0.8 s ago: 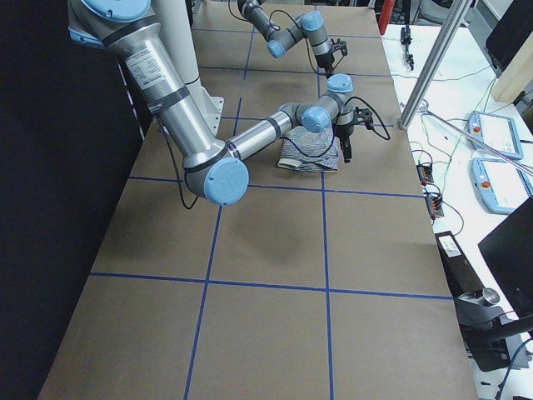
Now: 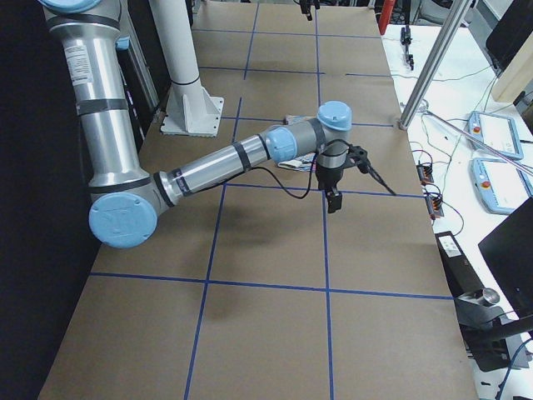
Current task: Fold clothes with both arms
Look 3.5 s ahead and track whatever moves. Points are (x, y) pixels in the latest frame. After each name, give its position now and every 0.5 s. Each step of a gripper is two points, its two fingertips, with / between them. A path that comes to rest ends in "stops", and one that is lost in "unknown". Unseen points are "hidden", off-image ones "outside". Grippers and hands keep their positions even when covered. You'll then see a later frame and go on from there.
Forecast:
robot's left gripper: (317, 12)/(310, 22) outside/(304, 10) outside/(300, 0) outside/(289, 0) stops
robot's right gripper: (321, 191)/(330, 212) (280, 228)/(283, 254) (260, 236)/(257, 264) (258, 241)/(255, 269) stops

